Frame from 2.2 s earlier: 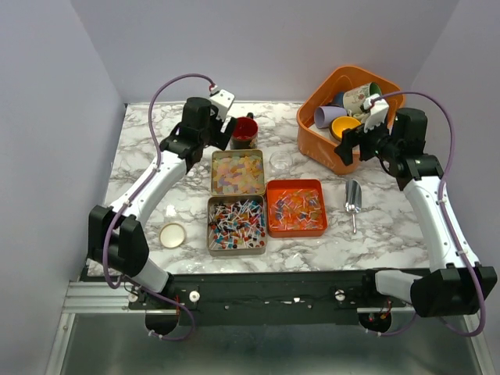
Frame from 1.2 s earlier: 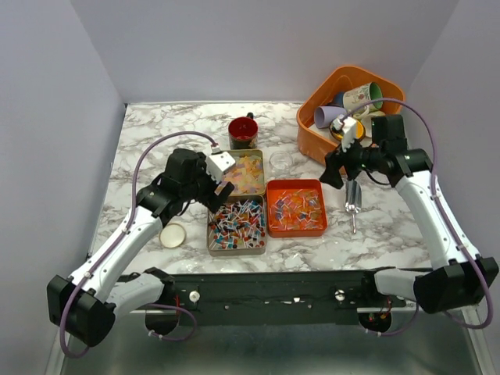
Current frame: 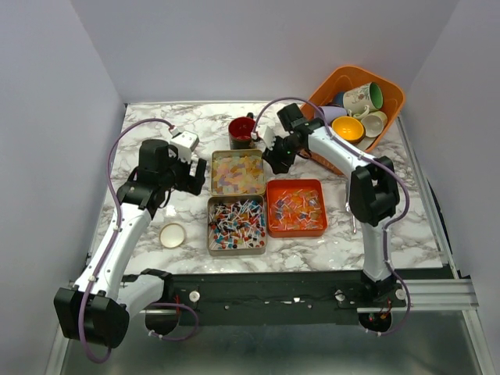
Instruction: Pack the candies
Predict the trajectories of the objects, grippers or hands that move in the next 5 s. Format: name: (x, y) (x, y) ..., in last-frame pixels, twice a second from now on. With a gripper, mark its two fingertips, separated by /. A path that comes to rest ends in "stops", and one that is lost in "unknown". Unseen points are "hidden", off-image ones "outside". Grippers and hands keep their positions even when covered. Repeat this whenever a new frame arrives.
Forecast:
clear glass jar: (280, 162) (280, 162) (287, 159) (293, 224) (295, 248) stops
metal scoop: (353, 202) (353, 202) (353, 202) (353, 202) (353, 202) (353, 202) (353, 202) (354, 203) (354, 204) (355, 205) (328, 198)
robot's left gripper: (179, 170)/(203, 180) (177, 169)/(201, 178) (178, 165)/(203, 173) (179, 166)/(204, 174) (173, 167)/(199, 175) (177, 170)/(202, 177) (185, 165)/(208, 169) (191, 160)/(213, 165) (193, 162)/(214, 168) (195, 161)/(215, 168) (232, 171)/(243, 180)
robot's right gripper: (274, 174)/(277, 162) (275, 171)/(276, 169) (289, 168)/(289, 168) (301, 248)/(301, 248) (304, 261)/(302, 258) (309, 233)/(304, 216) (346, 203)/(359, 196) (356, 196)/(367, 193) (356, 191)/(359, 190) (355, 192)/(355, 192) (309, 182)/(309, 182)

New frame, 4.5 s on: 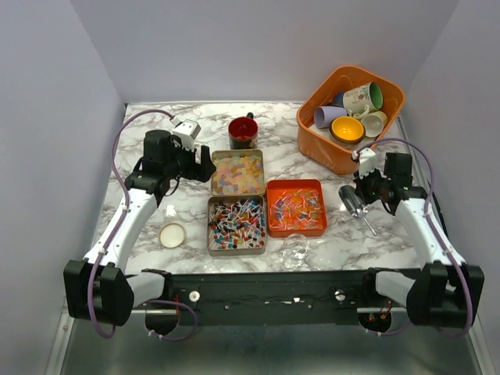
metal scoop: (355, 205) (328, 198) (299, 190) (272, 182) (270, 181) (267, 180) (264, 179) (266, 180) (265, 179) (264, 178) (274, 182)
robot's left gripper: (195, 161)/(216, 168) (232, 171)/(243, 180) (237, 169)/(247, 177) (240, 171)/(248, 176) (246, 174)/(249, 176) (249, 176)/(249, 176) (246, 177)/(246, 177) (247, 178)/(247, 178) (246, 177)/(246, 177) (246, 177)/(246, 177) (232, 174)/(240, 174)
robot's right gripper: (355, 192)/(355, 192) (309, 182)/(309, 182) (274, 167)/(274, 167) (262, 169)/(262, 169) (254, 167)/(254, 167) (254, 173)/(255, 160) (291, 176)/(295, 159) (286, 184)/(286, 171) (285, 191)/(284, 178) (284, 185)/(284, 179) (291, 177)/(291, 175)

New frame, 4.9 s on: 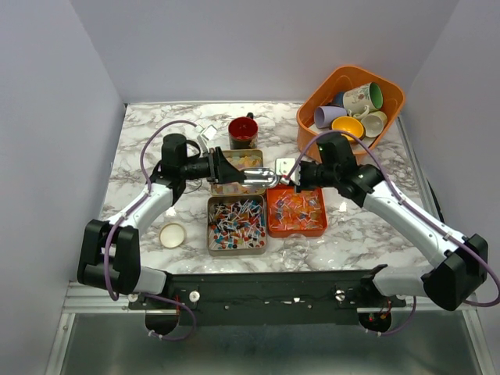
metal scoop: (264, 177) (302, 195) (316, 195) (309, 202) (308, 204) (307, 206) (306, 207) (303, 204) (305, 208) (307, 209) (310, 209)
robot's left gripper: (240, 176)/(246, 176) (226, 182)/(233, 182) (247, 210)/(247, 210) (254, 220)/(254, 220) (254, 222)/(254, 222) (254, 222)/(254, 222) (255, 220)/(255, 220) (254, 224)/(254, 224) stops
robot's right gripper: (285, 179)/(285, 177) (322, 185)/(322, 183) (339, 179)/(338, 177) (334, 175)/(333, 174) (318, 184)/(317, 182) (331, 184)/(330, 182) (334, 182)/(333, 180) (332, 181)/(331, 179) (333, 180)/(331, 178) (332, 190)/(330, 189) (332, 197)/(331, 196)

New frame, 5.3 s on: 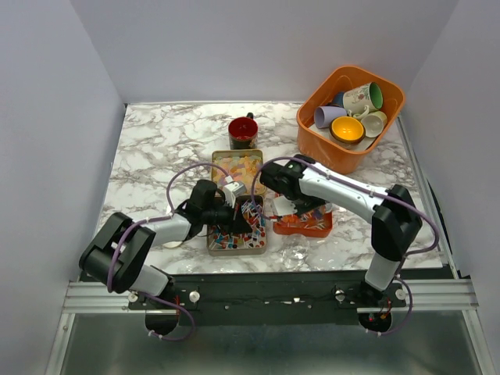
metal scoop: (312, 209) (316, 212) (315, 217) (307, 219) (295, 219) (285, 220) (282, 215) (283, 211) (288, 205) (291, 201) (304, 216)
orange tray of lollipops: (303, 209) (303, 209) (302, 209) (299, 211) (296, 212) (294, 211) stops
robot's left gripper: (252, 229)/(252, 229) (253, 229)/(253, 229) (254, 230)/(254, 230) (255, 229)/(255, 229) (260, 234)/(260, 234) (263, 233)/(263, 233) (260, 229)/(260, 229) (251, 220)/(252, 221) (242, 197)/(245, 199) (235, 183)/(240, 187) (212, 180)/(222, 185)
robot's right gripper: (328, 201)/(327, 200) (335, 207)/(334, 205) (339, 209)/(338, 207) (329, 207)/(329, 205) (316, 208)/(316, 206) (307, 214)/(307, 213) (305, 215)/(304, 214) (304, 214)/(304, 213) (313, 211)/(313, 210) (311, 207)/(311, 205) (337, 209)/(336, 207)

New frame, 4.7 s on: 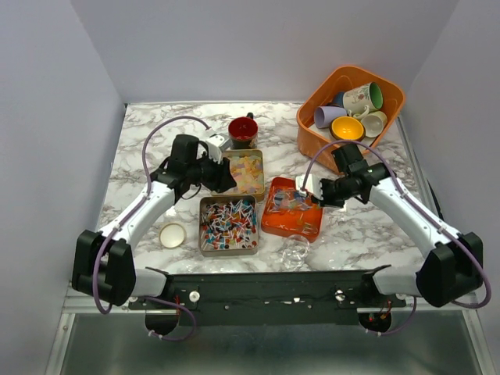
metal scoop: (291, 200) (307, 223) (312, 237) (307, 239) (303, 239) (271, 219) (246, 199) (241, 199) (241, 208) (241, 217) hidden
robot's left gripper: (229, 179)/(236, 184) (204, 182)/(215, 187) (196, 182)/(208, 186) (191, 181)/(202, 184) (193, 180)/(204, 183) (218, 188)/(218, 188) (234, 191)/(234, 191) (231, 188)/(231, 188) (188, 199)/(204, 194) (189, 233)/(201, 219) (198, 249)/(208, 234)
robot's right gripper: (319, 204)/(319, 202) (342, 215)/(342, 213) (343, 220)/(342, 218) (344, 222)/(343, 221) (341, 212)/(340, 210) (308, 205)/(307, 203) (264, 188)/(264, 186) (259, 185)/(258, 183) (262, 177)/(261, 175) (265, 187)/(263, 186) (262, 180)/(261, 179)

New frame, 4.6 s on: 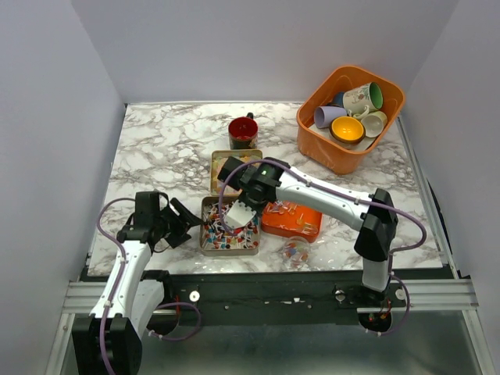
metal scoop: (241, 218) hidden hidden hidden hidden (238, 230) hidden hidden (234, 237) (236, 235) (236, 233)
robot's left gripper: (190, 235)/(202, 221) (199, 250)/(209, 235) (203, 243)/(211, 232) (204, 242)/(212, 232) (206, 239)/(212, 231) (206, 237)/(211, 229) (205, 237)/(210, 228) (207, 236)/(212, 228) (207, 234)/(212, 227) (200, 230)/(207, 220) (197, 221)/(205, 210)
robot's right gripper: (264, 187)/(262, 186) (262, 181)/(261, 180) (251, 202)/(250, 201) (258, 209)/(257, 208) (254, 213)/(253, 212) (264, 201)/(263, 200) (263, 196)/(262, 194) (248, 212)/(247, 210) (254, 227)/(254, 226) (252, 228)/(251, 227) (258, 220)/(258, 218)

